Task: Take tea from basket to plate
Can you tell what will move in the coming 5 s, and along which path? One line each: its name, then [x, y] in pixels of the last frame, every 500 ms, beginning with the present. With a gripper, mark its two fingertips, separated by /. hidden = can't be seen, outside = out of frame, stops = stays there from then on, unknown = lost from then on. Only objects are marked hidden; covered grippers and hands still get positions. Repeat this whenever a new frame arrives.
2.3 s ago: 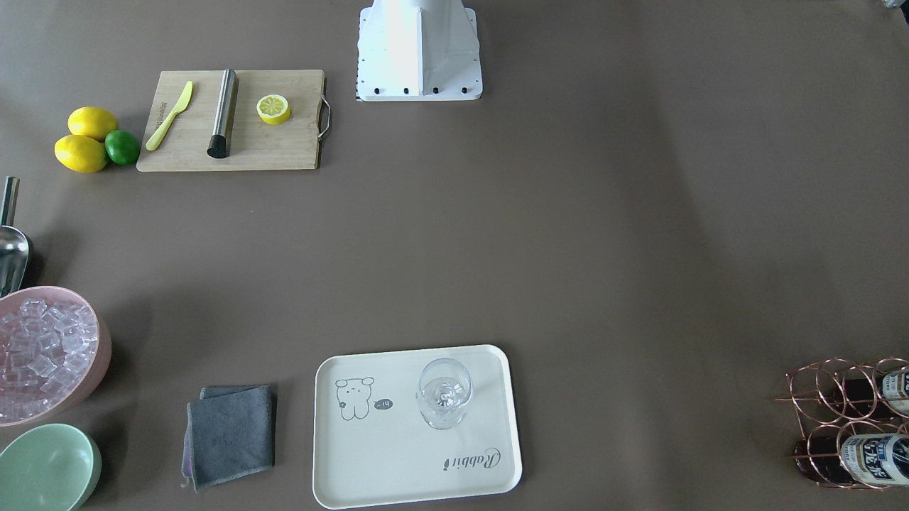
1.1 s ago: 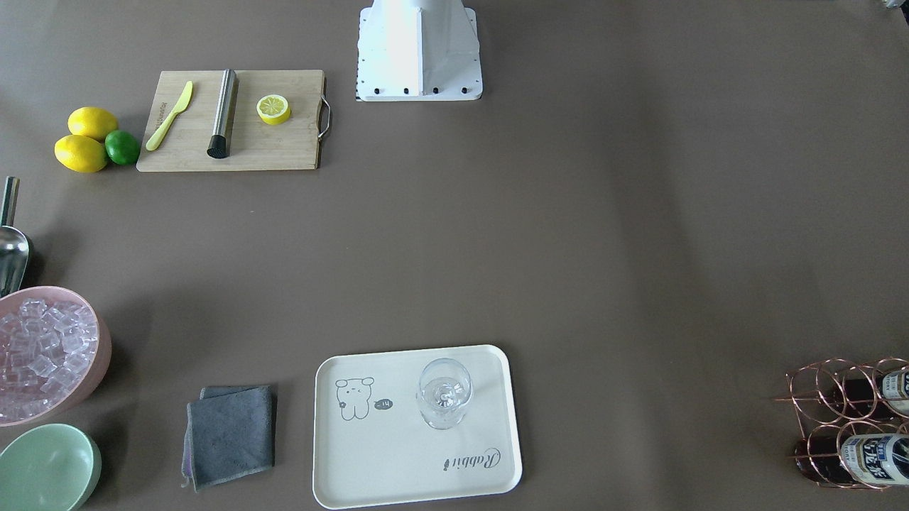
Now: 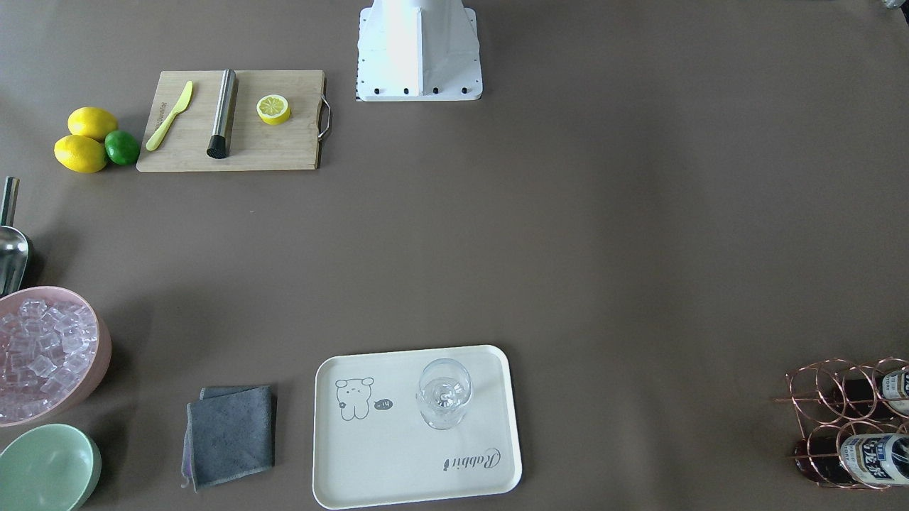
robot's right gripper: outside outside outside outside [52, 221]/outside [109, 222]/[57, 284] [189, 216]/[153, 275] [275, 161]/[255, 218] [300, 131]/[285, 188] [303, 134]/[290, 189] [307, 134]/[297, 187]

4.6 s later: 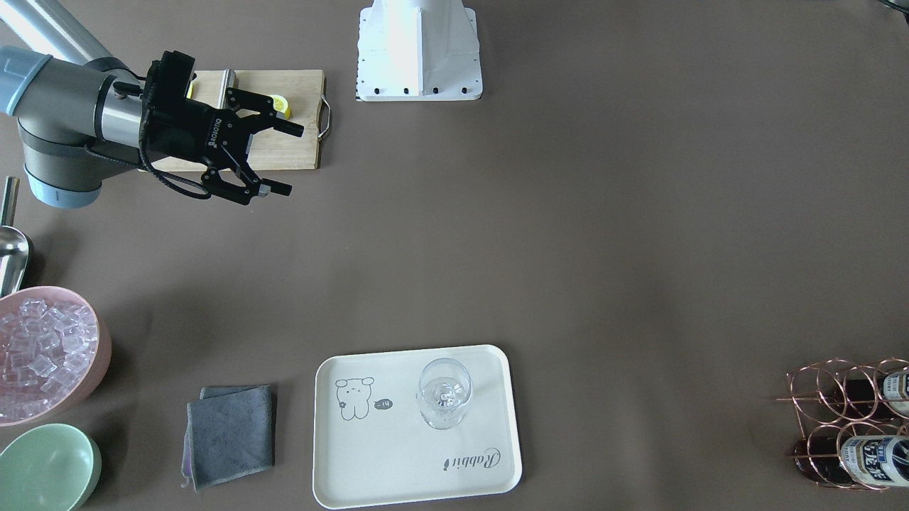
copper wire basket: [869, 423] [878, 406] [857, 358] [820, 292] [760, 238] [587, 246] [516, 231] [480, 210] [444, 188] [421, 186] [409, 204]
tea bottle with white cap: [861, 458] [873, 443] [846, 394] [795, 326] [720, 269] [532, 266] [457, 255] [421, 232] [386, 209] [363, 200] [350, 203]
tea bottle with white cap: [886, 393] [895, 378] [872, 327] [831, 257] [767, 201] [595, 215] [521, 206] [486, 185] [451, 163] [430, 161] [421, 175]
tea bottle with white cap: hidden hidden hidden hidden [841, 259] [655, 279] [582, 263] [544, 241] [505, 220] [478, 218] [461, 234]
robot's left gripper: outside outside outside outside [776, 158]/[787, 169] [610, 181]/[614, 193] [520, 161]/[521, 173] [469, 138]/[470, 148] [437, 131]/[436, 141] [418, 144]/[417, 154] [409, 144]/[408, 153]
robot's right gripper: [303, 134]/[292, 188] [306, 132]/[297, 186] [301, 128]/[293, 182] [297, 129]/[289, 183] [296, 130]/[287, 184] [295, 131]/[286, 184] [286, 131]/[277, 184] [274, 128]/[264, 180] stops

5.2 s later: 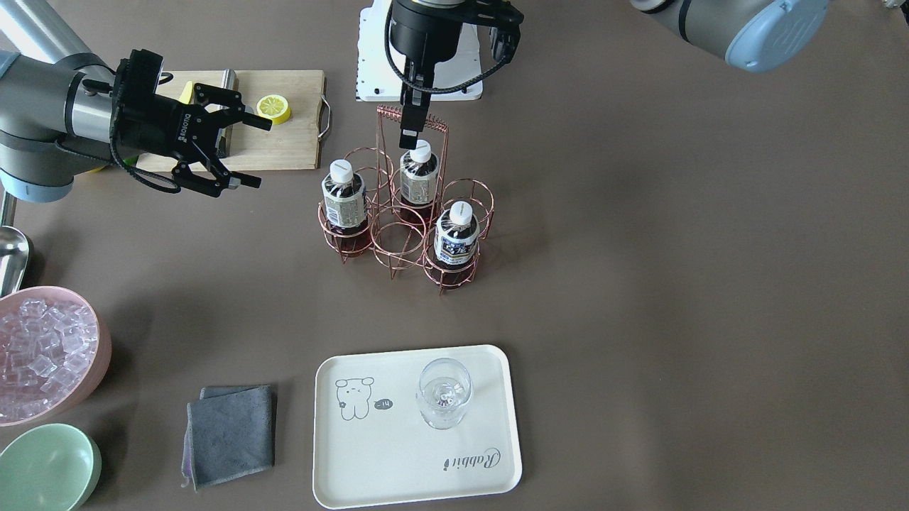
copper wire basket: [405, 210] [407, 202] [409, 195] [409, 193] [409, 193] [409, 193] [409, 192] [408, 191] [407, 190] [401, 194] [399, 194]
tea bottle with white cap: [345, 204] [348, 208] [350, 211] [351, 212] [351, 212] [351, 212] [350, 212] [349, 212] [348, 213] [344, 212] [325, 214]
tea bottle with white cap: [418, 180] [414, 174] [411, 169] [411, 168] [411, 168] [411, 168] [409, 168] [408, 168] [406, 168] stops
tea bottle with white cap: [454, 240] [459, 230] [464, 220] [464, 219] [464, 219] [464, 219] [464, 218] [464, 217] [463, 216] [459, 220] [457, 221]
robot's right gripper: [272, 128]/[262, 181] [274, 128]/[264, 180] [278, 127]/[268, 180] [297, 127]/[288, 181] [328, 146]/[314, 200] [352, 154]/[337, 205] [358, 158]/[343, 207] [355, 168]/[341, 212] [350, 188]/[343, 207] [349, 184]/[342, 204] [350, 164]/[342, 185]

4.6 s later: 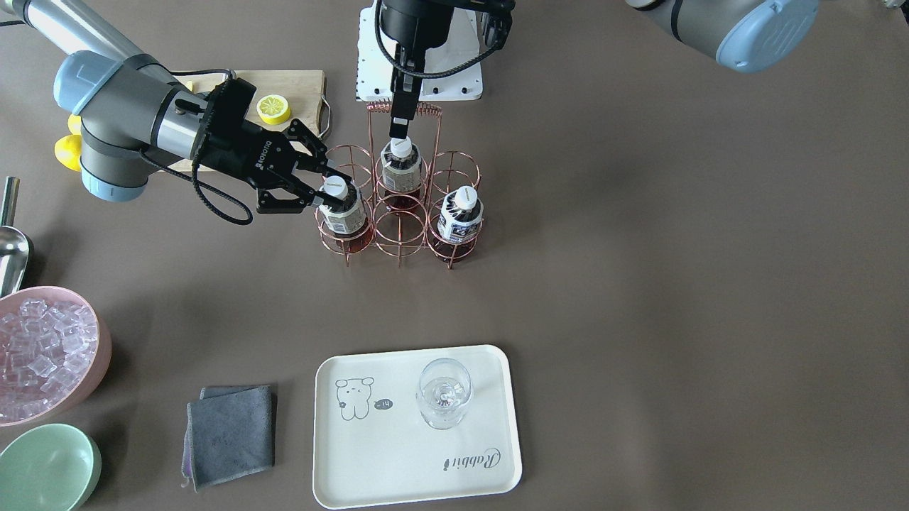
copper wire basket: [399, 194] [399, 194] [398, 194] [398, 194] [427, 191] [456, 188] [531, 215] [630, 263] [735, 318] [839, 372] [854, 389]
tea bottle with white cap: [342, 212] [317, 215] [292, 218] [267, 221] [297, 287] [327, 352] [342, 382] [347, 387] stops
tea bottle with white cap: [401, 172] [401, 171] [401, 171] [401, 170] [431, 168] [461, 165] [534, 190] [635, 235] [744, 286] [853, 337] [870, 351]
tea bottle with white cap: [457, 221] [457, 221] [456, 221] [456, 221] [488, 221] [521, 221] [596, 249] [695, 296] [798, 349] [902, 402] hidden
robot's left gripper: [399, 134]/[398, 143] [399, 135]/[398, 144] [398, 135]/[397, 144] [402, 129]/[401, 138] [434, 115]/[434, 123] [507, 133]/[508, 142] [603, 165]/[607, 175] [745, 196]/[753, 209] [879, 249]/[890, 265] outside outside
robot's right gripper: [350, 180]/[343, 200] [344, 155]/[336, 177] [299, 134]/[288, 161] [271, 188]/[253, 215] [315, 270]/[295, 294] [345, 332]/[326, 353] [355, 358]/[337, 378] [349, 371]/[329, 391] [350, 370]/[330, 390] [351, 366]/[332, 386] [363, 353]/[329, 390]

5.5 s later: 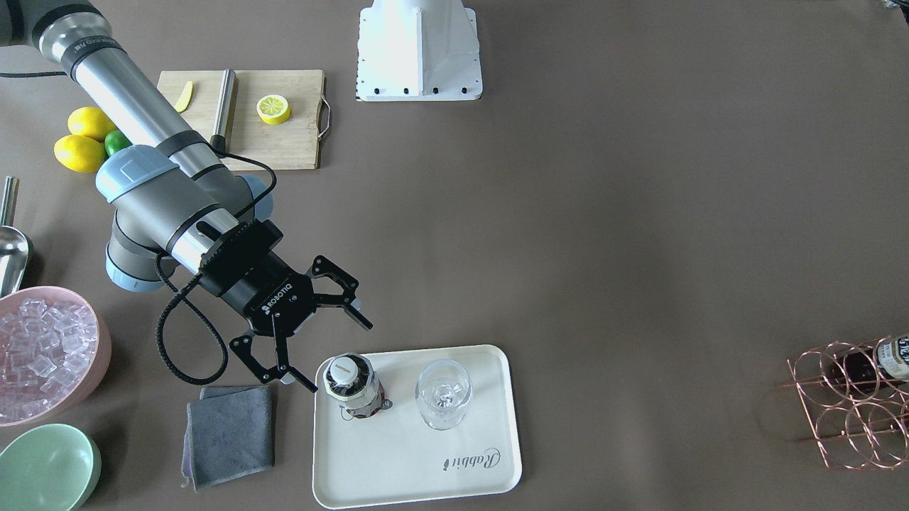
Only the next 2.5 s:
robot's right gripper: [367, 334]/[316, 390] [346, 322]/[295, 387] [276, 302]/[231, 367] [210, 273]/[164, 316] [92, 222]/[38, 243] outside

